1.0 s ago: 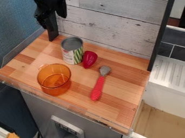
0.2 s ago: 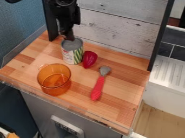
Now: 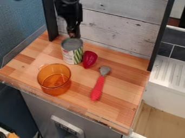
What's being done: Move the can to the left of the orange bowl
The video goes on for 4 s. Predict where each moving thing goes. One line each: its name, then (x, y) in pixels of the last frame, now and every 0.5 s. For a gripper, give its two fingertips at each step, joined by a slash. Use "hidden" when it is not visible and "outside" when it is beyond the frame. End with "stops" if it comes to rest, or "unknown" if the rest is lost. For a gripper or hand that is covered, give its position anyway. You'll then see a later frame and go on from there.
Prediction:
green bean can: (73, 51) (73, 51) (73, 51) (72, 51) (67, 53) (54, 55) (43, 56) (34, 57) (34, 57)
black robot gripper: (73, 37)/(76, 38) (83, 34)/(85, 36) (87, 37)/(89, 38) (87, 45)/(88, 47) (80, 51)/(82, 53) (66, 55)/(68, 57) (52, 55)/(54, 57) (40, 56)/(41, 58) (34, 56)/(35, 58)

